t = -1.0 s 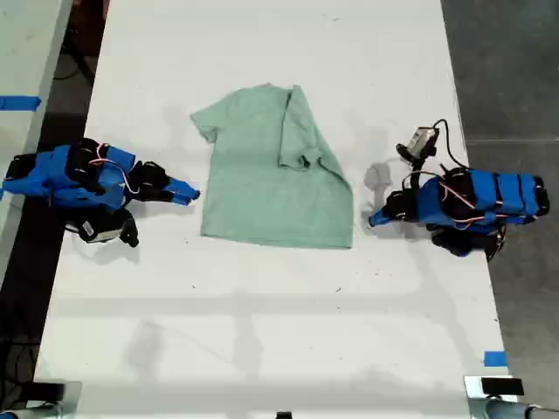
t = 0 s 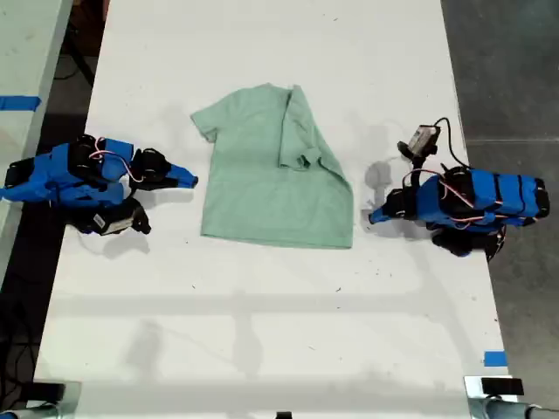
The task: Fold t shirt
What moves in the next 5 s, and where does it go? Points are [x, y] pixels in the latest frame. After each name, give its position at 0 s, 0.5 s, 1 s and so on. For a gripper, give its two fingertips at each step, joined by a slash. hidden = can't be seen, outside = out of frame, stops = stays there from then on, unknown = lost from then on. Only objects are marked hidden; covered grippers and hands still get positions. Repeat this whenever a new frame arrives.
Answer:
robot's left gripper: [200, 183]/[200, 183] [199, 179]/[199, 179] [209, 108]/[197, 109] [209, 106]/[196, 106] [211, 98]/[210, 98] [277, 138]/[265, 137] [253, 140]/[253, 140] [198, 197]/[198, 197] stops

